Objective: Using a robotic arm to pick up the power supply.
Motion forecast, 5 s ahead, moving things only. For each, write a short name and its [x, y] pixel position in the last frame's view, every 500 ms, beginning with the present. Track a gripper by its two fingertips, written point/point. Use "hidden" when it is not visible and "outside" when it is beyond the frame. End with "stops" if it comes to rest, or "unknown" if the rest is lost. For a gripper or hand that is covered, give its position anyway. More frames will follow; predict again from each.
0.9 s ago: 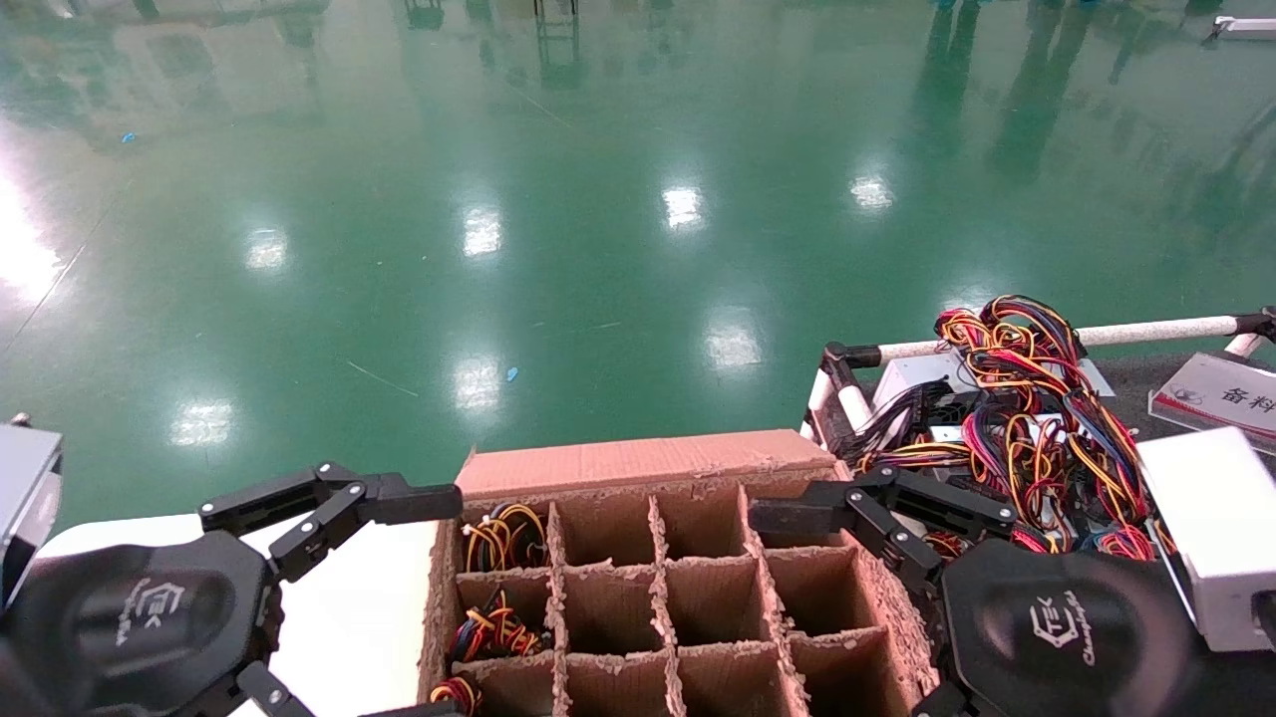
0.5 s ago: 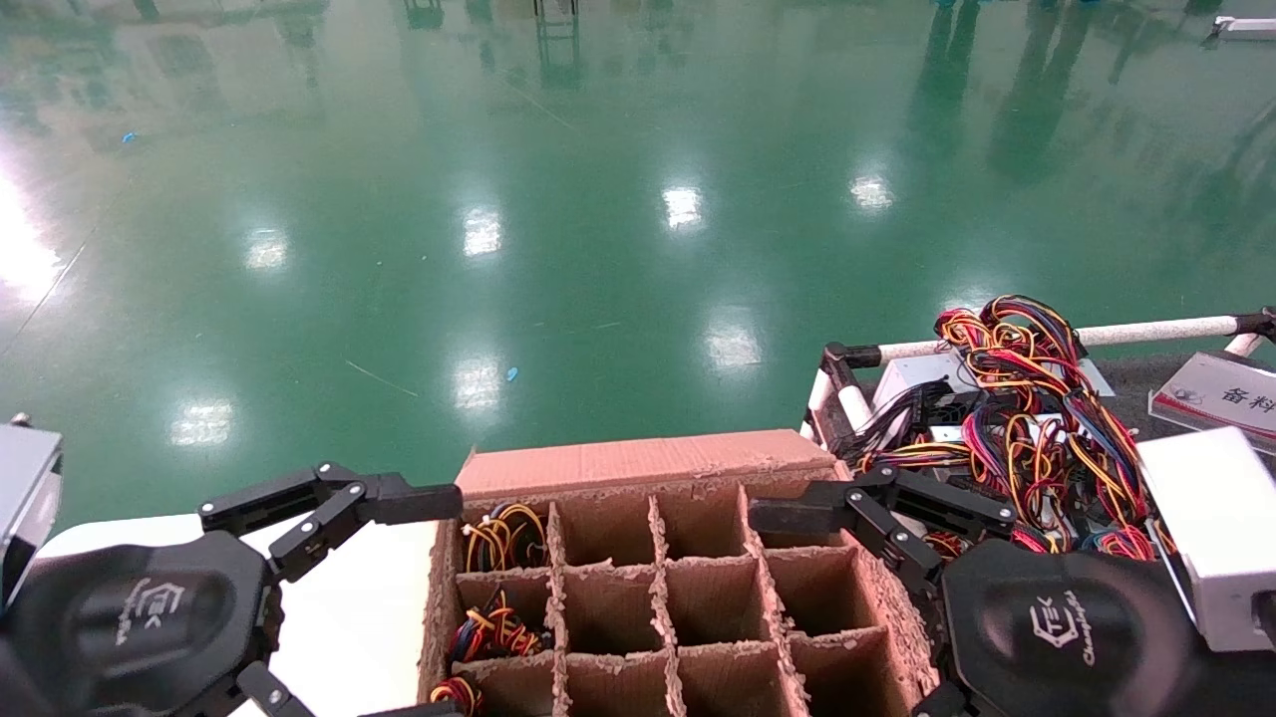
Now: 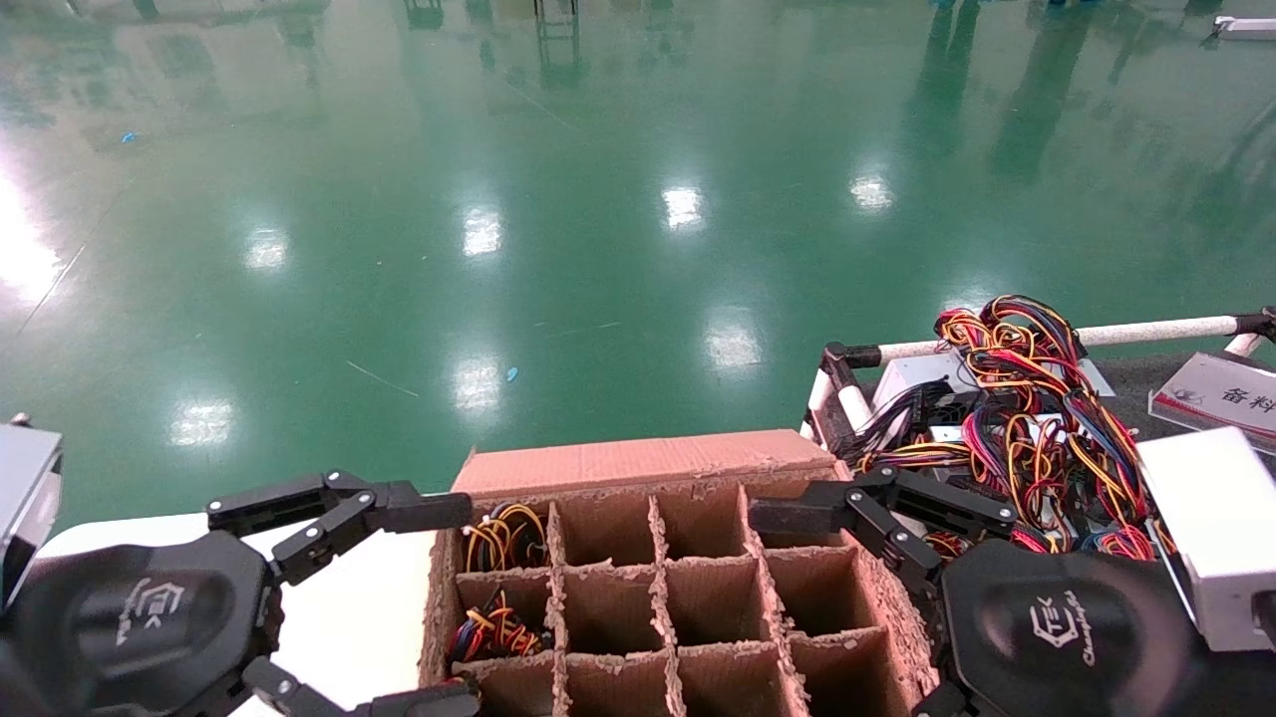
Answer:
power supply with colorful cables: [498, 635] [498, 635] [498, 635] [640, 572] [877, 466] [1114, 361] [1222, 377] [1244, 474] [1233, 536] [1216, 571] [1207, 565]
right gripper: [750, 516]/[770, 715] [639, 561]/[651, 684] [529, 607]/[532, 651] outside outside outside outside outside outside outside [1200, 497]/[1208, 513]

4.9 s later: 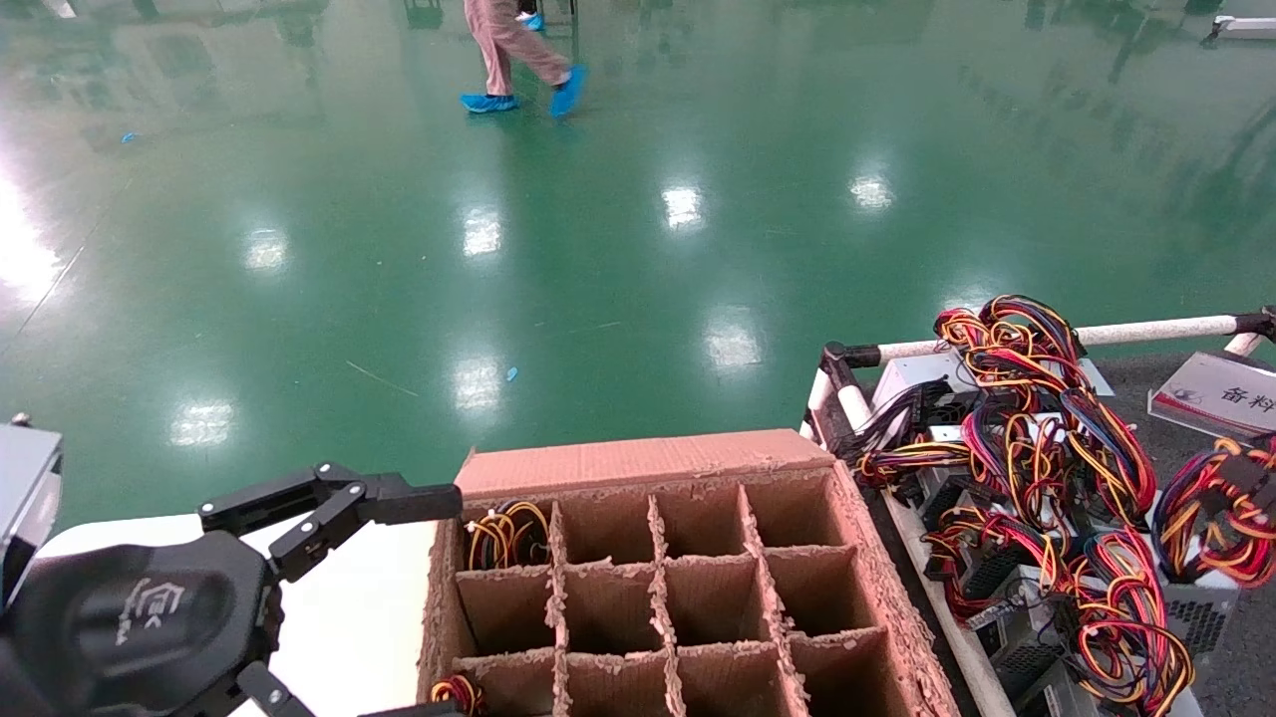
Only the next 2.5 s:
power supply with colorful cables: [1208, 562] [1203, 579] [1203, 617] [1207, 641] stops
right gripper: [1202, 496]/[1212, 512] [1191, 500]/[1191, 516] [1190, 514]/[1166, 538] [1190, 528]/[1152, 559] [1152, 493]/[1107, 529] [1105, 442]/[1049, 484]

